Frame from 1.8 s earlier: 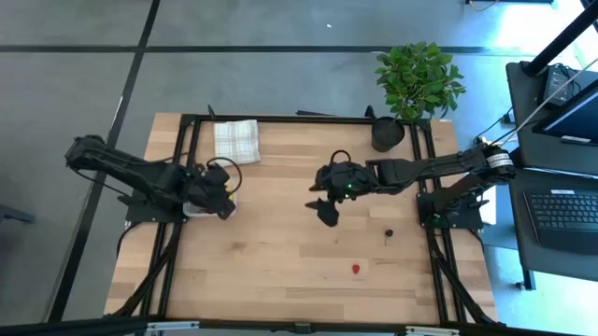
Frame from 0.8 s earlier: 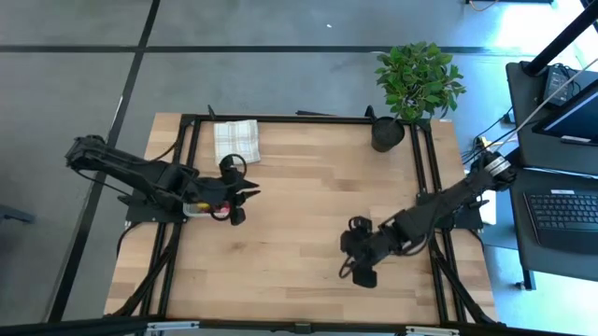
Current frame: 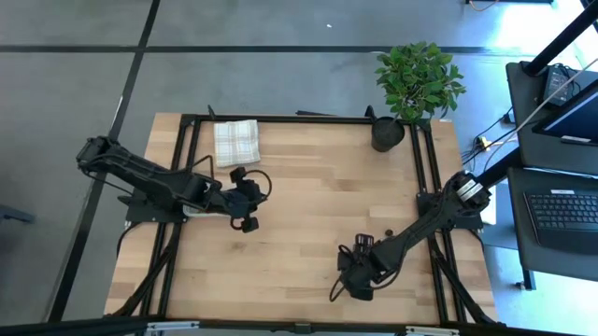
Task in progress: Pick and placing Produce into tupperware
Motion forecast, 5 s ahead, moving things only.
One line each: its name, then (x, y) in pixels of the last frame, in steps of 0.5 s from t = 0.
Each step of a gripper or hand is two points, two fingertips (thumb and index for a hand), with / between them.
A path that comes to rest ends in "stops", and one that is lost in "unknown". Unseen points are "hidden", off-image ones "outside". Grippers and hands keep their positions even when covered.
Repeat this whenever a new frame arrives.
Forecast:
red strawberry: hidden hidden hidden (306, 242) (293, 207) (292, 191) (291, 185) (289, 184) stops
robot's left gripper: (266, 196)/(267, 199) (266, 196)/(267, 200) (266, 195)/(267, 200) (266, 194)/(268, 201) (280, 187)/(280, 195) (280, 185)/(282, 195) (280, 182)/(282, 196) (285, 179)/(287, 193) (289, 179)/(290, 191) (289, 175)/(291, 185) (290, 175)/(291, 184)
robot's right gripper: (354, 278)/(356, 261) (356, 275)/(356, 264) (355, 272)/(356, 265) (316, 242)/(318, 236) (289, 213)/(291, 208) (289, 196)/(290, 191) (287, 191)/(288, 186) (286, 189)/(287, 185) stops

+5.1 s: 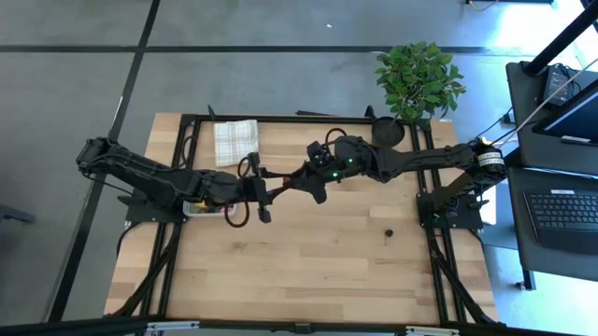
robot's left gripper: (290, 175)/(292, 184) (291, 176)/(293, 187) (291, 177)/(292, 184) (291, 177)/(292, 184) (286, 178)/(287, 185) (247, 185)/(250, 191) (217, 194)/(222, 199) (214, 202)/(219, 206) (213, 204)/(219, 208) (215, 203)/(219, 206) (225, 198)/(228, 200)
robot's right gripper: (283, 187)/(284, 183) (283, 187)/(284, 183) (283, 187)/(284, 183) (287, 199)/(286, 192) (302, 213)/(303, 204) (303, 211)/(305, 201) (303, 207)/(305, 197) (303, 207)/(304, 197) (303, 207)/(304, 197) (303, 206)/(305, 196) (313, 194)/(313, 183)

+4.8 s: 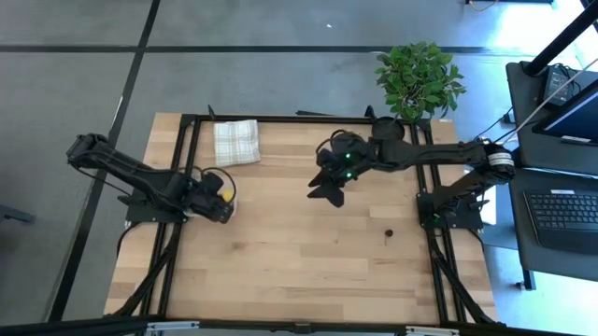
dark cherry: (389, 233) (389, 233) (389, 233) (389, 233) hidden hidden hidden hidden (348, 237) (326, 209) (321, 197)
robot's left gripper: (219, 201)/(223, 204) (237, 199)/(241, 205) (266, 190)/(269, 203) (272, 194)/(276, 208) (276, 194)/(280, 208) (276, 195)/(280, 208) (276, 195)/(280, 208) (276, 195)/(280, 208) (276, 195)/(280, 208) (288, 191)/(287, 206) (305, 186)/(306, 201)
robot's right gripper: (308, 198)/(309, 188) (331, 192)/(332, 180) (366, 195)/(374, 185) (384, 217)/(395, 210) (383, 229)/(394, 223) (383, 235)/(394, 230) (385, 237)/(393, 233) (386, 237)/(392, 234) (346, 239)/(350, 237) (320, 201)/(320, 201) (319, 197)/(319, 197)

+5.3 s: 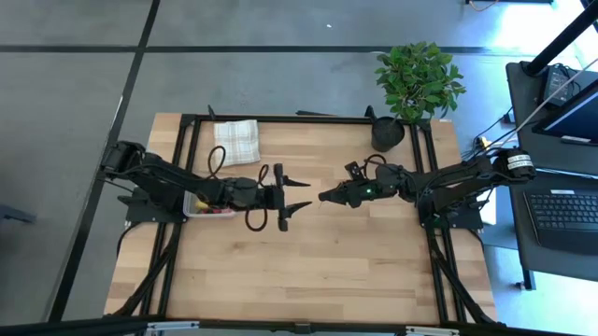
robot's left gripper: (311, 186)/(312, 201) (317, 182)/(318, 198) (329, 191)/(329, 206) (335, 193)/(336, 207) (331, 194)/(332, 205) (331, 193)/(331, 202) (327, 192)/(328, 200) (298, 191)/(299, 198) (232, 194)/(235, 200) (218, 205)/(222, 211) (220, 203)/(224, 209)

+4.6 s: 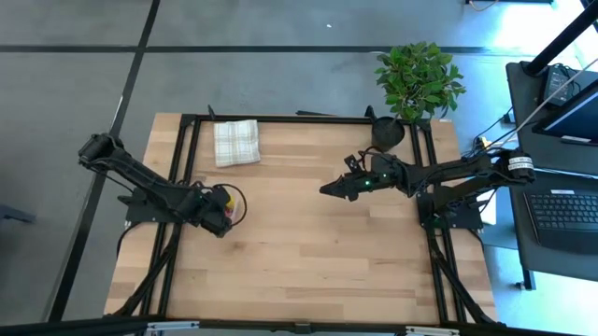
robot's left gripper: (217, 205)/(221, 211) (225, 199)/(228, 205) (224, 171)/(226, 176) (225, 159)/(227, 162) (237, 168)/(238, 170) (235, 166)/(235, 166) (233, 167)/(234, 168) (231, 166)/(233, 168) stops
robot's right gripper: (320, 191)/(321, 189) (320, 187)/(320, 185) (326, 164)/(324, 159) (344, 141)/(345, 133) (353, 146)/(356, 136) (365, 160)/(366, 150) (379, 161)/(379, 151) (384, 165)/(384, 155) (376, 170)/(379, 160) (374, 175)/(376, 166) (374, 175)/(376, 166)

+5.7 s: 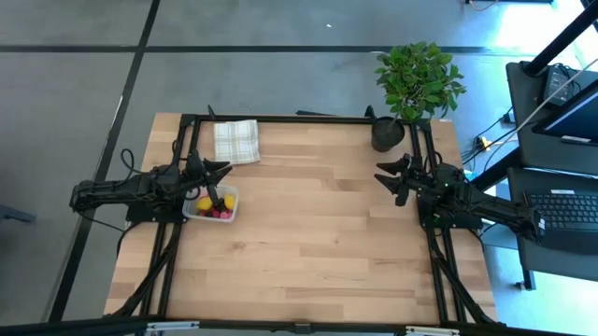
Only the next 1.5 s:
human hand: outside outside (562, 271)/(548, 267) (553, 257)/(542, 249)

